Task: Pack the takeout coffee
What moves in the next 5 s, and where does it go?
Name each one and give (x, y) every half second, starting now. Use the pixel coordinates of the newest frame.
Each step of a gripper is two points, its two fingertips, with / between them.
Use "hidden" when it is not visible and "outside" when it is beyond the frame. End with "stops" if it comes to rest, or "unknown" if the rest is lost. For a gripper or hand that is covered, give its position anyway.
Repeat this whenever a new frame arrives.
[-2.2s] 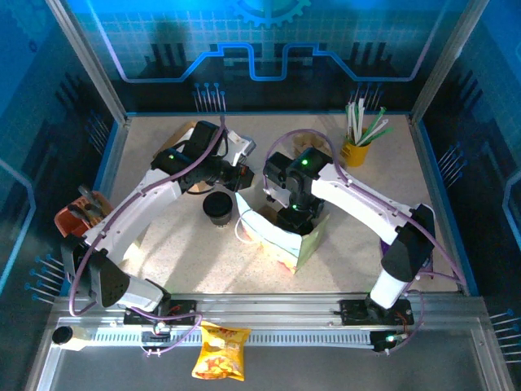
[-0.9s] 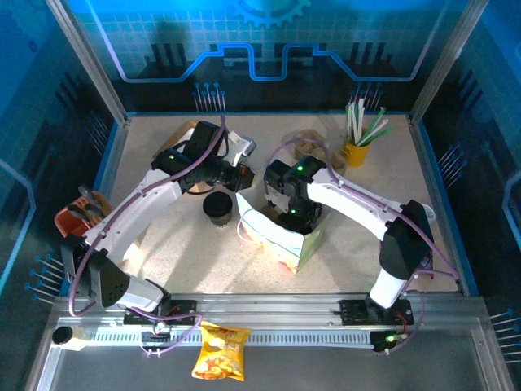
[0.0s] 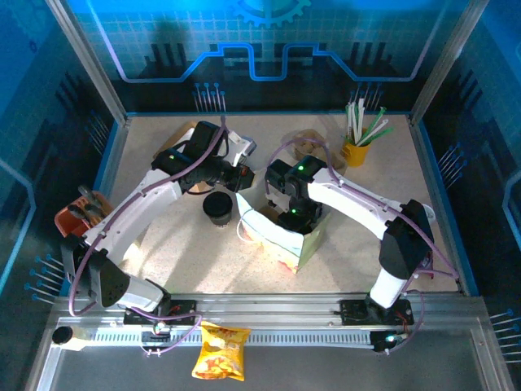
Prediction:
robot's right gripper: (291, 238)/(304, 226) (291, 238)/(304, 226) (291, 238)/(304, 226) (291, 238)/(304, 226) (291, 239)/(304, 227) (291, 240)/(305, 229) (288, 238)/(305, 225) (283, 234)/(303, 217) (278, 227)/(299, 209) (272, 217)/(292, 199) (296, 216)/(319, 200)

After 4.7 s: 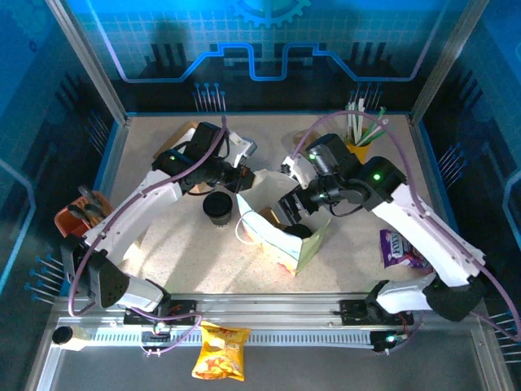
colorful paper bag: (283, 221) (283, 220) (283, 219) (283, 216) (283, 210) (283, 205) stops
black lidded coffee cup: (296, 233) (296, 233) (296, 231) (296, 227) (294, 218) (293, 208) (293, 203) stops
robot's left gripper: (254, 181)/(255, 181) (248, 175)/(261, 181) (246, 178)/(262, 184) (248, 182)/(264, 188) (246, 184)/(261, 190) (247, 192)/(261, 198) (252, 197)/(266, 204) (221, 174)/(241, 180) (200, 191)/(225, 195) (202, 195)/(229, 202) (206, 197)/(230, 204)
robot's right gripper: (276, 212)/(297, 194) (311, 231)/(335, 216) (301, 246)/(324, 235) (297, 217)/(320, 211) (298, 191)/(321, 190) (293, 171)/(315, 172) (299, 158)/(321, 158) (313, 171)/(339, 165) (317, 169)/(345, 161) (315, 164)/(342, 157) (314, 163)/(341, 156)

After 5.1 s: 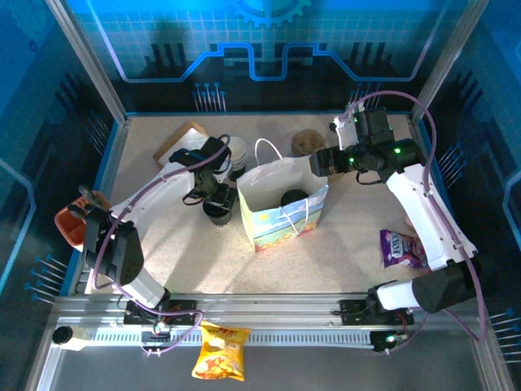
black lidded coffee cup: (218, 209) (218, 209) (218, 209) (218, 209) (218, 209) (218, 209) (218, 209) (218, 209) (212, 197) (203, 179) (211, 162)
robot's left gripper: (206, 197)/(230, 205) (207, 200)/(229, 207) (207, 200)/(229, 208) (207, 199)/(229, 208) (207, 200)/(229, 208) (208, 200)/(228, 208) (207, 200)/(228, 208) (209, 201)/(228, 208) (203, 197)/(221, 203) (188, 175)/(208, 180) (190, 151)/(211, 161)
robot's right gripper: (314, 163)/(340, 156) (314, 164)/(340, 158) (314, 165)/(340, 158) (314, 165)/(340, 159) (314, 167)/(340, 160) (313, 167)/(339, 161) (313, 167)/(339, 161) (313, 168)/(339, 161) (311, 168)/(337, 161) (309, 171)/(334, 165) (309, 175)/(326, 169)

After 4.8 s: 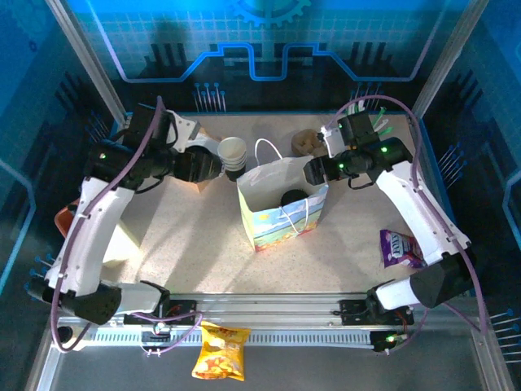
colorful paper bag: (283, 204) (283, 204) (278, 204) (278, 204) (270, 206) stops
black lidded coffee cup: (294, 204) (294, 204) (289, 202) (289, 202) (283, 204) stops
black lidded coffee cup: (201, 164) (227, 160) (253, 179) (258, 187) (252, 192) (249, 195) (251, 197) (250, 200) (250, 202) (252, 205) (252, 206)
robot's left gripper: (185, 159)/(206, 166) (207, 152)/(225, 167) (238, 167)/(252, 184) (250, 173)/(263, 191) (244, 179)/(255, 197) (244, 180)/(255, 199) (249, 181)/(259, 200) (247, 186)/(256, 204) (247, 188)/(256, 206) (249, 192)/(257, 209) (248, 196)/(256, 213)
robot's right gripper: (309, 174)/(330, 167) (310, 176)/(321, 172) (298, 175)/(307, 172) (304, 174)/(311, 170) (292, 180)/(298, 177) (298, 174)/(304, 171) stops

